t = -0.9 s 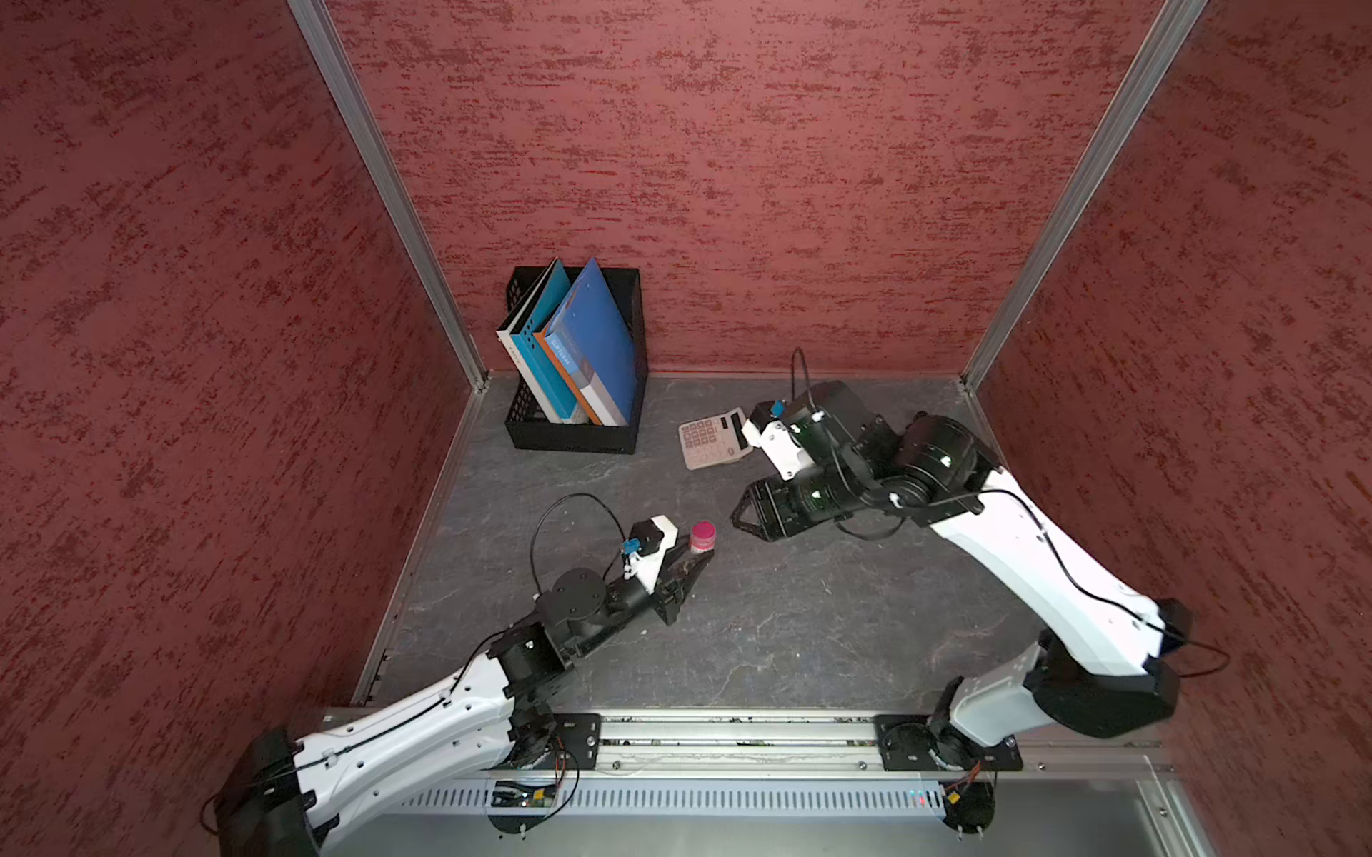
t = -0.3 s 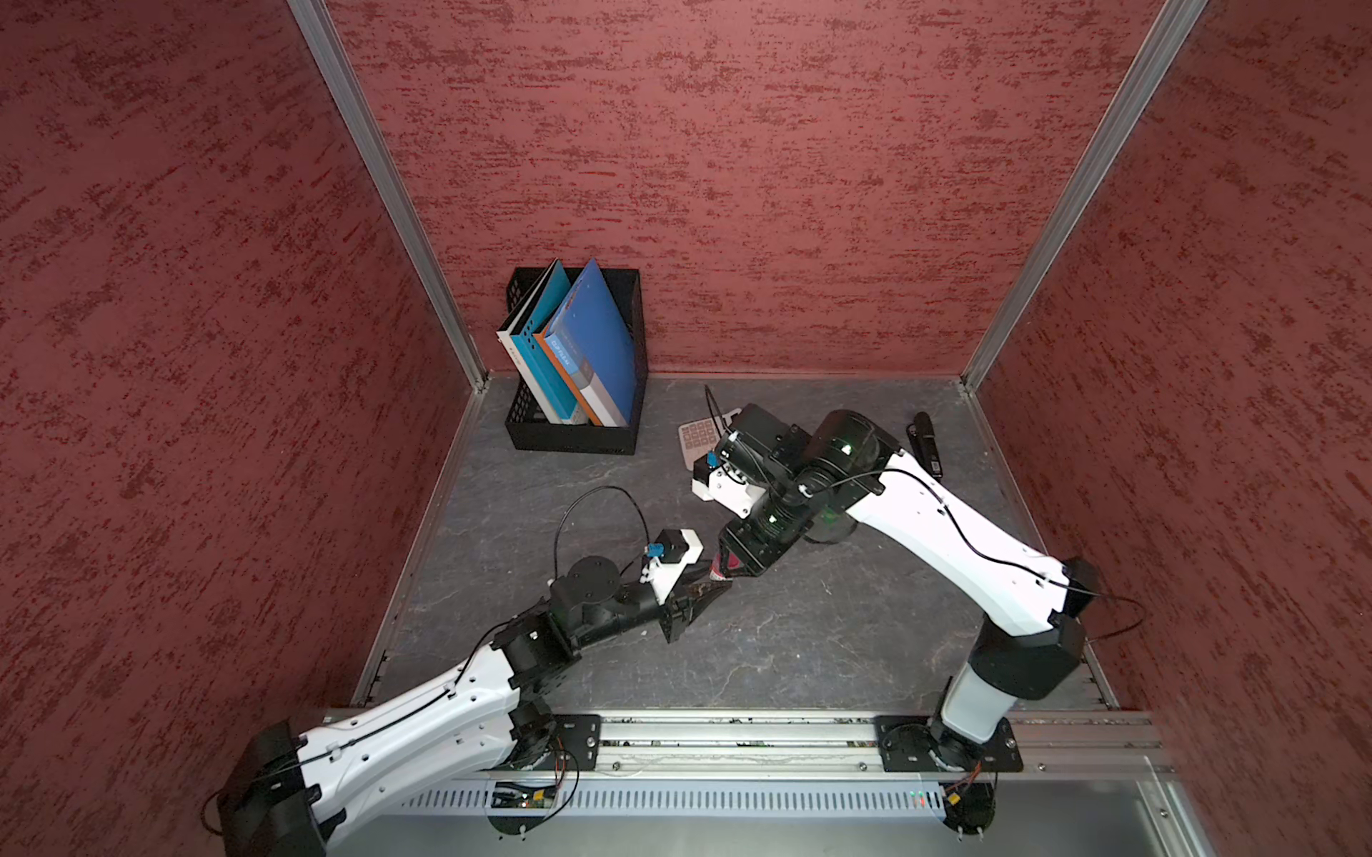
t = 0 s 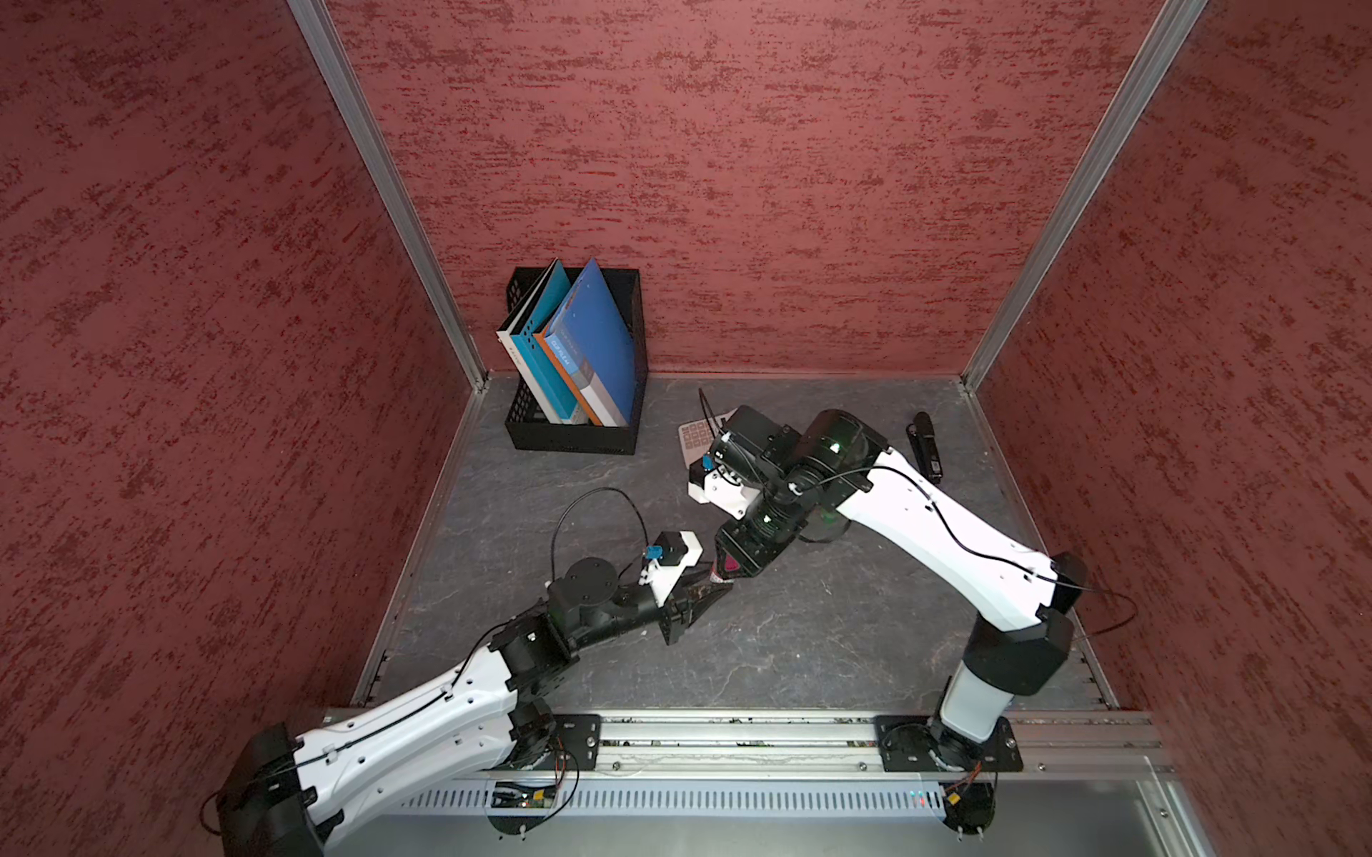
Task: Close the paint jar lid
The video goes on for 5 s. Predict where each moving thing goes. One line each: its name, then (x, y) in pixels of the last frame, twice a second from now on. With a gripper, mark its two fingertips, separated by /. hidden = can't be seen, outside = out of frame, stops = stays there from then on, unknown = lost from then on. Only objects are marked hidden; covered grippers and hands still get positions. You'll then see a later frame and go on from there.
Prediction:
pink paint jar: (727, 568) (727, 574) (729, 572) (729, 571) (729, 570) (725, 555) hidden hidden hidden hidden (746, 499)
robot's left gripper: (722, 568)/(731, 586) (725, 571)/(734, 590) (724, 572)/(734, 590) (723, 570)/(733, 589) (723, 570)/(733, 589) (715, 552)/(728, 567) (729, 529)/(744, 542) (718, 504)/(735, 514) (710, 486)/(729, 494) (706, 491)/(732, 504) (706, 509)/(735, 524)
robot's right gripper: (724, 572)/(742, 556) (718, 568)/(735, 552) (722, 572)/(738, 558) (723, 576)/(738, 563) (724, 575)/(737, 564) (718, 561)/(732, 554) (727, 536)/(743, 535) (714, 508)/(728, 513) (708, 487)/(722, 493) (707, 500)/(720, 506) (733, 494)/(747, 497)

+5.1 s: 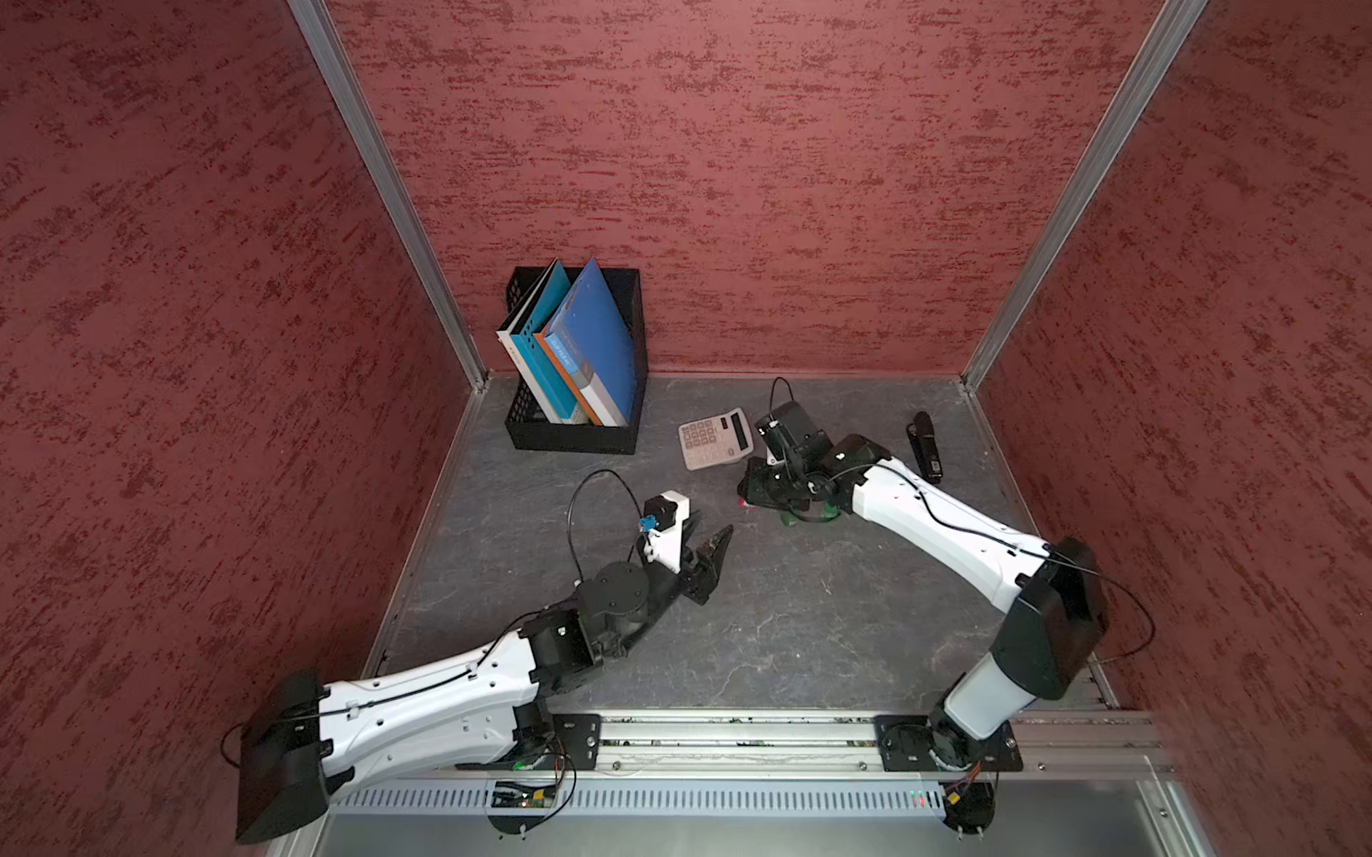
pink paint jar: (746, 499) hidden hidden hidden hidden (795, 452) stops
robot's left gripper: (701, 514)/(731, 529) (675, 530)/(707, 541) (674, 531)/(706, 542) (663, 531)/(695, 540) (650, 513)/(708, 525) (599, 468)/(656, 468) (537, 452)/(591, 445) (510, 451)/(563, 442) (525, 461)/(575, 455) (552, 414)/(598, 415) (529, 447)/(585, 448)
robot's right gripper: (745, 489)/(759, 492) (791, 470)/(806, 470) (797, 444)/(812, 444) (788, 452)/(805, 452) (785, 443)/(819, 446) (820, 463)/(874, 468) (888, 468)/(945, 481) (897, 472)/(951, 484) (884, 469)/(936, 478) stops

